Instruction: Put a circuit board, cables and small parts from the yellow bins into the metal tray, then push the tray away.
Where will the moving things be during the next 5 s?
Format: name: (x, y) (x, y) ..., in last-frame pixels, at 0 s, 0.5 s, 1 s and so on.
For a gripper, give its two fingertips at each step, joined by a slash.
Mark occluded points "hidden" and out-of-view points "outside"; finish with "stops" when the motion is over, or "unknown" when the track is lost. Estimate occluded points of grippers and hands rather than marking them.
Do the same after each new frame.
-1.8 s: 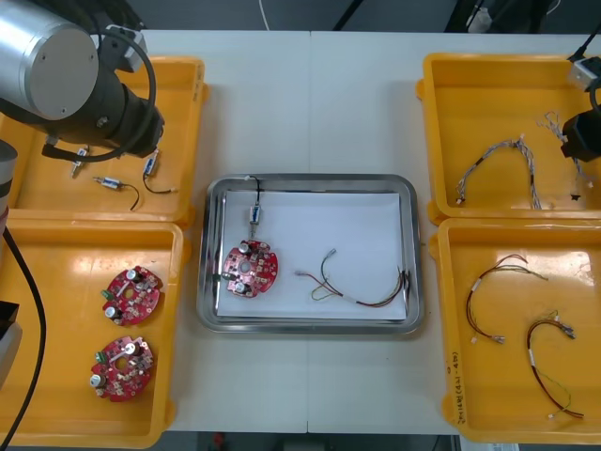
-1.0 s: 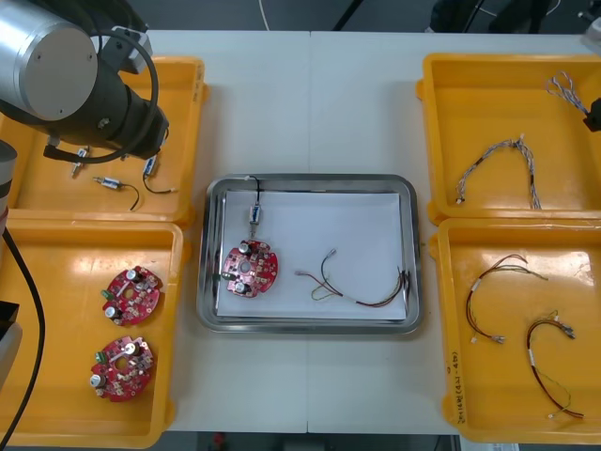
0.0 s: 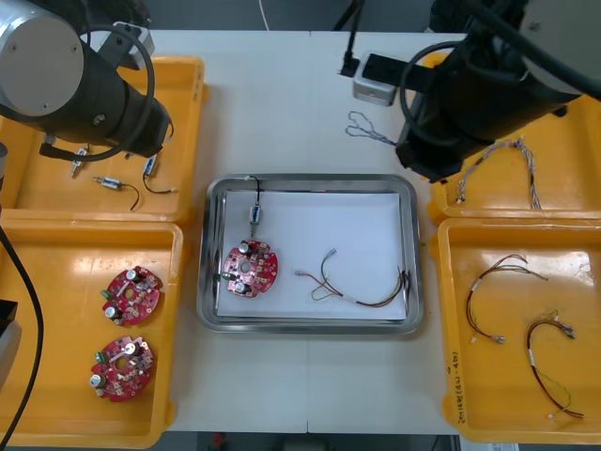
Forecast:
white and blue cable bundle: (398, 147) (374, 176) (350, 205) (350, 216) (354, 222) stops
robot's right gripper: (405, 152)/(406, 152) (359, 211)/(359, 210) (345, 209)/(345, 208) (347, 214)/(347, 214) (348, 230)/(348, 229) (349, 244)/(353, 217) (350, 241)/(353, 212) (351, 240)/(354, 211) (350, 232)/(352, 210) (348, 222)/(348, 221) (348, 223)/(349, 218)

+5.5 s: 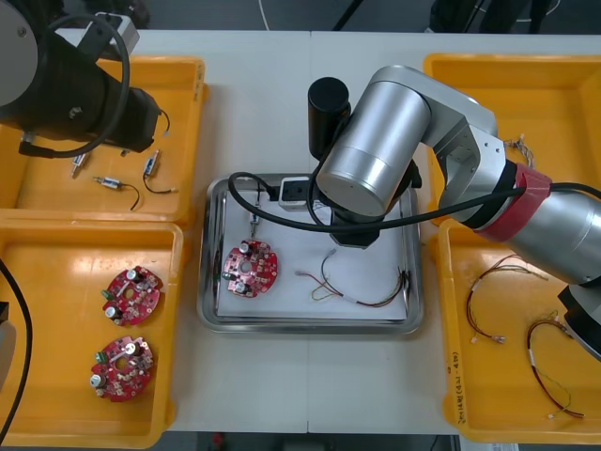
small yellow solenoid with black wire: (146, 133) (147, 133) (148, 131) (162, 128) (192, 132) (244, 168) (271, 194) (277, 210) (279, 222) stops
robot's left gripper: (145, 137)/(135, 135) (146, 136)/(137, 135) (147, 134)/(138, 133) (154, 128)/(144, 127) (191, 137)/(181, 135) (240, 170)/(231, 167) (271, 198)/(263, 195) (282, 212)/(274, 209) (291, 218)/(265, 208) (282, 217)/(255, 207) (248, 187)/(218, 180)
robot's right gripper: (348, 234)/(351, 205) (352, 227)/(354, 197) (355, 227)/(358, 197) (373, 199)/(380, 167) (430, 180)/(446, 149) (533, 177)/(561, 156) (585, 216)/outside (579, 243)/outside (577, 251)/outside stops

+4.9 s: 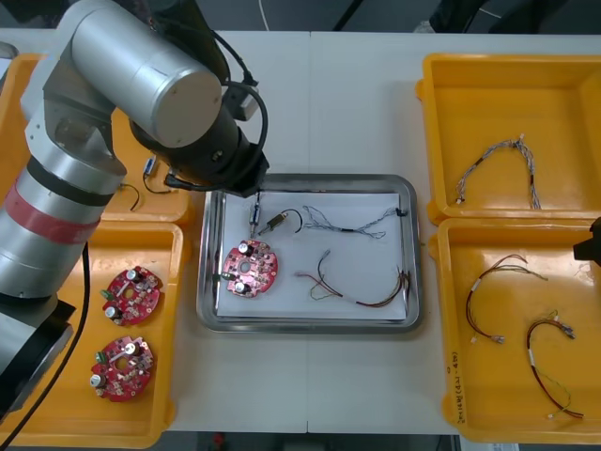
white and blue cable bundle: (354, 224) (354, 224) (354, 224) (354, 224) (354, 224) (354, 224) (354, 224) (354, 224) (354, 224) (354, 224) (352, 210)
metal tray: (310, 254) (310, 254) (310, 254) (310, 254) (310, 254) (310, 254) (310, 254) (310, 254) (310, 254) (310, 254) (309, 240)
round red circuit board: (250, 269) (250, 269) (250, 269) (250, 269) (250, 269) (250, 269) (250, 269) (250, 269) (250, 269) (250, 269) (250, 257)
red and black cable harness: (353, 286) (353, 286) (353, 286) (353, 286) (353, 286) (353, 286) (353, 286) (353, 286) (353, 286) (353, 286) (352, 271)
robot's left gripper: (255, 190)/(225, 182) (209, 168)/(178, 163) (162, 161)/(129, 158) (98, 183)/(63, 181) (60, 224)/(24, 225) (49, 253)/(12, 254) (48, 257)/(11, 258) stops
robot's right gripper: (575, 254)/outside (553, 257)/(588, 253) (514, 259)/(542, 246) (439, 245)/(461, 220) (354, 273)/(369, 241) (324, 292)/(331, 259) (316, 316)/(319, 283) (314, 335)/(315, 302) (314, 349)/(315, 317) (312, 334)/(312, 324) (310, 321)/(310, 312)

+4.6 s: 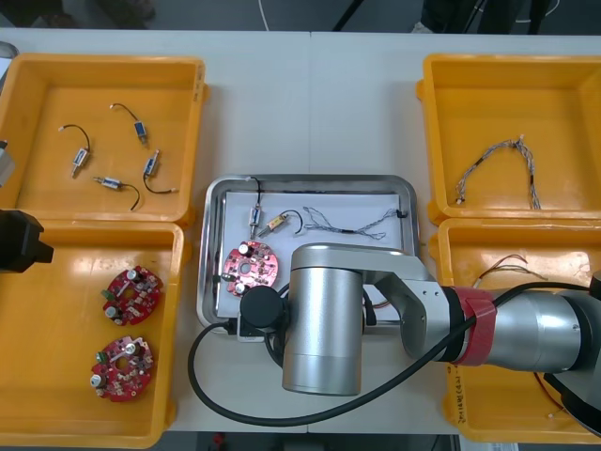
white and blue cable bundle: (354, 225) (351, 206) (352, 191) (358, 180) (355, 168) (352, 154) (351, 139) (351, 123) (351, 109) (350, 98) (350, 89)
small yellow solenoid with black wire: (279, 223) (278, 207) (280, 192) (286, 178) (284, 166) (283, 153) (283, 139) (285, 125) (285, 109) (285, 95) (285, 85)
metal tray: (310, 255) (309, 236) (310, 219) (315, 206) (313, 193) (311, 179) (312, 164) (315, 148) (316, 131) (314, 117) (313, 107)
round red circuit board: (250, 270) (250, 253) (252, 237) (258, 222) (257, 210) (256, 196) (257, 182) (260, 167) (260, 150) (258, 134) (259, 123)
small blue solenoid with black wire: (254, 211) (253, 196) (256, 181) (263, 167) (262, 155) (260, 143) (261, 130) (261, 116) (262, 101) (264, 86) (265, 75)
red and black cable harness: (353, 287) (351, 267) (352, 251) (357, 238) (355, 225) (353, 209) (353, 193) (355, 176) (354, 159) (351, 148) (350, 138)
robot's right gripper: (312, 334)/(312, 324) (310, 315)/(310, 306) (317, 294)/(317, 285) (320, 278)/(320, 269) (318, 268)/(318, 259) (312, 249)/(313, 240) (315, 234)/(315, 226) (319, 217)/(319, 209) (320, 198)/(320, 190) (316, 183)/(317, 175) (313, 170)/(313, 162)

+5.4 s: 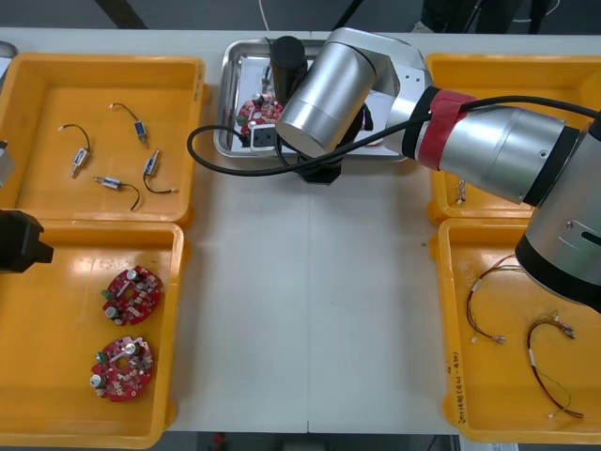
robot's right gripper: (314, 162)/(315, 155) (313, 167)/(315, 139) (316, 176)/(323, 149) (327, 180)/(346, 154) (323, 162)/(350, 142) (392, 161)/(425, 153) (477, 157)/(511, 157) (534, 172)/(569, 178) (562, 231)/(596, 240) (571, 252)/outside (582, 253)/outside

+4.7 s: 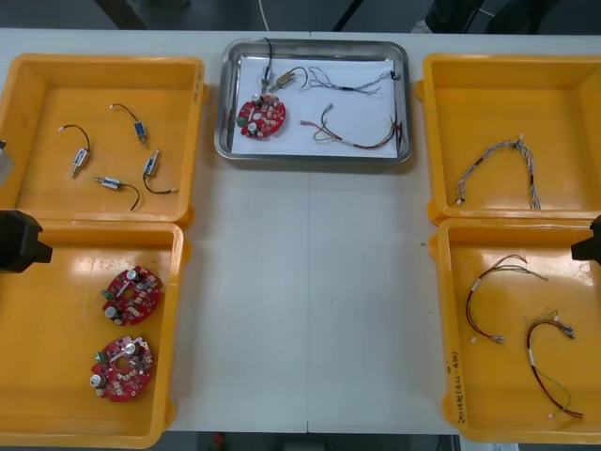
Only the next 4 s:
robot's right gripper: (572, 254)/outside (583, 253)/outside stops

